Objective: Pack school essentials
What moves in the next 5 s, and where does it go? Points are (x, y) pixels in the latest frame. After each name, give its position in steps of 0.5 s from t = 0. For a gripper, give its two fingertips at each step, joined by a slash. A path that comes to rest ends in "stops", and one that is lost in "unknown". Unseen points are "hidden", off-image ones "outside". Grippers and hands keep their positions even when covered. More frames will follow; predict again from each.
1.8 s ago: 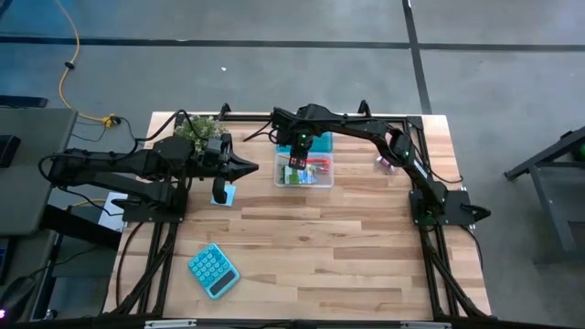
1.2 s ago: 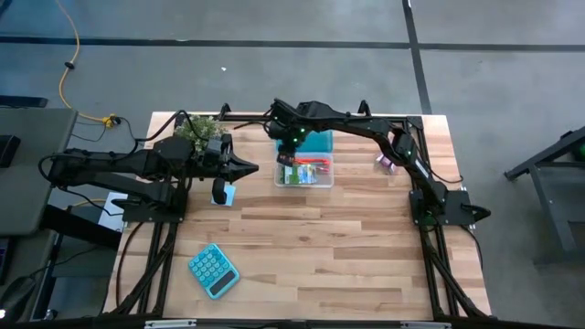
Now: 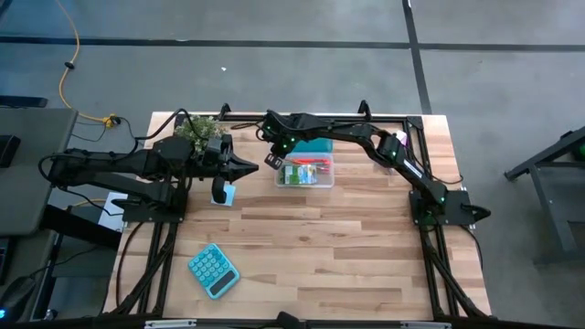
robot's left gripper: (259, 167)/(259, 167) (258, 168)/(258, 168) (258, 168)/(258, 168) (258, 168)/(258, 168) (258, 168)/(258, 168) (253, 153)/(254, 157) (221, 174)/(229, 181) (224, 198)/(228, 209) (222, 201)/(225, 210) (223, 197)/(225, 205) (226, 199)/(226, 200)
robot's right gripper: (275, 155)/(275, 155) (279, 148)/(279, 148) (308, 155)/(308, 155) (333, 167)/(333, 167) (338, 167)/(338, 167) stops

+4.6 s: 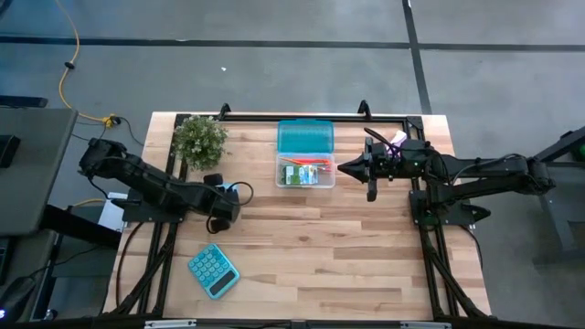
blue sticky note pad: (223, 195) (223, 192) (223, 191) hidden (234, 193) (242, 193) (256, 201) (262, 211) stops
robot's left gripper: (225, 197)/(226, 204) (226, 200)/(226, 200) (230, 201)/(230, 201) (239, 199)/(239, 199) (228, 193)/(228, 193) (230, 196)/(230, 196) (253, 208)/(253, 208) (267, 203)/(267, 203) (253, 202)/(256, 206) stops

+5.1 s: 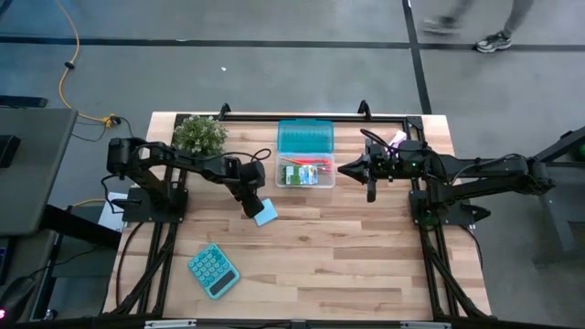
blue sticky note pad: (264, 212) (267, 202) (271, 190) (283, 157) (279, 187) (298, 207) (298, 207) (296, 207) stops
robot's left gripper: (254, 207)/(254, 207) (258, 200)/(258, 200) (260, 185)/(260, 185) (268, 156)/(268, 156) (269, 146)/(269, 146) (276, 175)/(276, 175) (278, 221)/(278, 221) (282, 215)/(282, 215) (281, 208)/(281, 208) stops
robot's right gripper: (338, 170)/(338, 170) (338, 170)/(338, 170) (338, 169)/(338, 169) (338, 167)/(338, 167) (338, 167)/(338, 167) (337, 168)/(337, 168) (325, 202)/(325, 202) (316, 205)/(316, 205) (304, 204)/(304, 204) (300, 206)/(300, 206) (307, 215)/(307, 215)

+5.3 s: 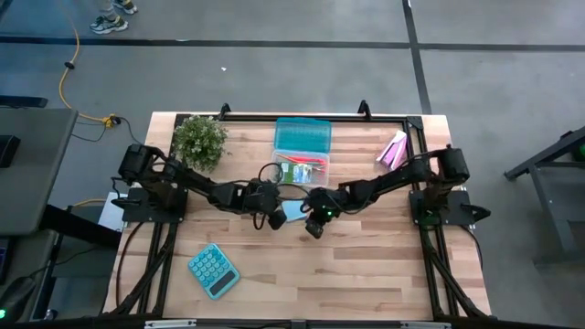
blue sticky note pad: (294, 209) (294, 209) (291, 213) (287, 216) stops
robot's left gripper: (281, 202)/(281, 202) (287, 202)/(287, 202) (285, 216)/(285, 216) (283, 225)/(283, 225) (275, 234)/(275, 234) (272, 228)/(272, 230) (278, 220)/(276, 229) (279, 220)/(278, 228) (280, 219)/(278, 226) (279, 226)/(279, 226) (278, 225)/(278, 225)
robot's right gripper: (307, 222)/(307, 222) (304, 219)/(304, 219) (303, 216)/(303, 216) (303, 215)/(303, 215) (304, 208)/(304, 208) (304, 207)/(304, 207) (304, 207)/(304, 207) (298, 213)/(298, 213) stops

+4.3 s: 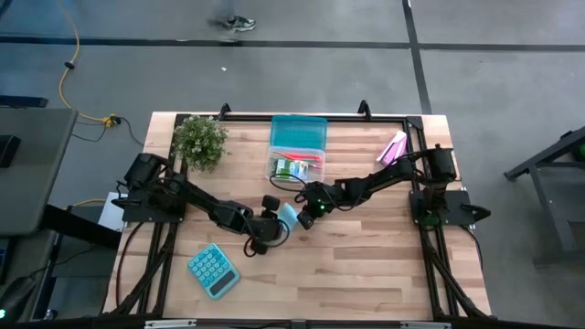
blue sticky note pad: (285, 218) (284, 217) (283, 216) (282, 216) (288, 220) (289, 221) (289, 221) (292, 221) (293, 224) (305, 191) (315, 165)
robot's left gripper: (280, 223)/(279, 227) (279, 226)/(279, 226) (278, 223)/(278, 223) (272, 212)/(272, 212) (274, 226)/(274, 226) (275, 221)/(275, 221) (276, 222)/(276, 222) (279, 223)/(279, 223) (279, 223)/(279, 223) (273, 199)/(273, 199) (247, 155)/(247, 155)
robot's right gripper: (298, 217)/(298, 217) (299, 219)/(299, 219) (298, 218)/(298, 218) (296, 228)/(296, 228) (295, 219)/(295, 219) (304, 218)/(304, 218) (295, 217)/(301, 216) (296, 222)/(301, 221) (298, 223)/(298, 223) (305, 191)/(305, 191) (324, 161)/(324, 161)

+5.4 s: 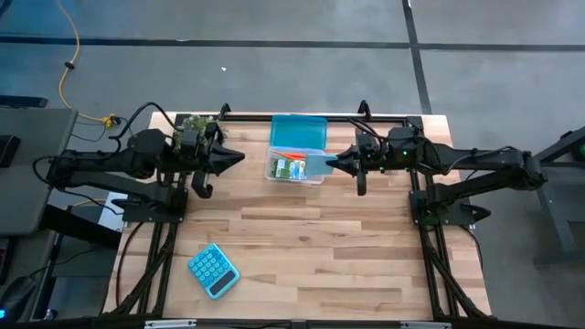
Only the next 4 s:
blue sticky note pad: (319, 164) (314, 154) (314, 148) (309, 161) (307, 168) stops
robot's right gripper: (327, 162)/(327, 162) (321, 152)/(321, 152) (315, 145)/(315, 145) (315, 159)/(315, 159) (311, 166)/(311, 166) (313, 167)/(313, 167) (310, 165)/(315, 165) (320, 156)/(327, 153) (333, 159)/(337, 154)

